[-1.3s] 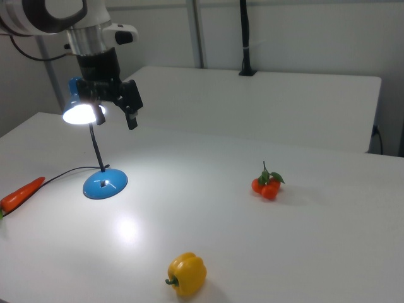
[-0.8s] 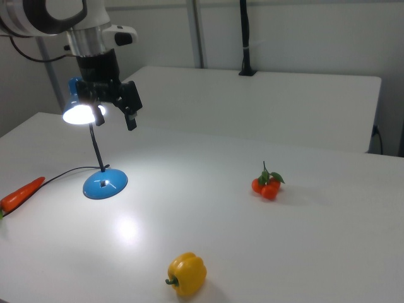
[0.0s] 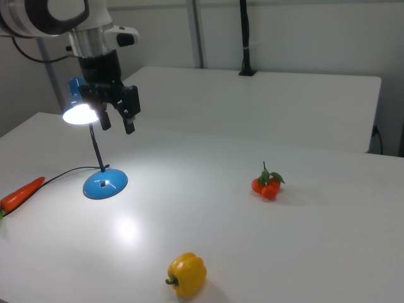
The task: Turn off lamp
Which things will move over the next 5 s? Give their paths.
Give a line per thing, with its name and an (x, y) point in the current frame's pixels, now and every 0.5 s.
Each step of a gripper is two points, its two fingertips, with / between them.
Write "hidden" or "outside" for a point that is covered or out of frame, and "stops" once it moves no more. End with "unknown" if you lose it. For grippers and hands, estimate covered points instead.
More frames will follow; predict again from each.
black two-finger gripper: (107, 128)/(130, 132) (106, 133)/(122, 135) (104, 138)/(114, 139) (104, 145)/(107, 144) (104, 158)/(107, 157) (104, 172)/(108, 171) (105, 183)/(108, 183) (105, 187)/(107, 187) stops

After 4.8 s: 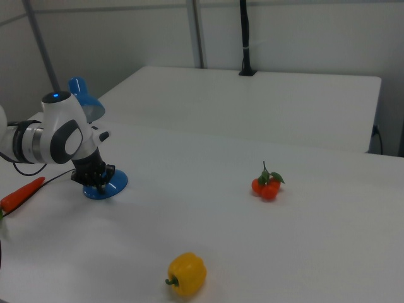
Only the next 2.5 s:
black two-finger gripper: (100, 193)/(104, 193) (108, 176)/(111, 176) (115, 160)/(119, 159) (123, 143)/(127, 143) (117, 136)/(133, 138) (110, 130)/(140, 134)

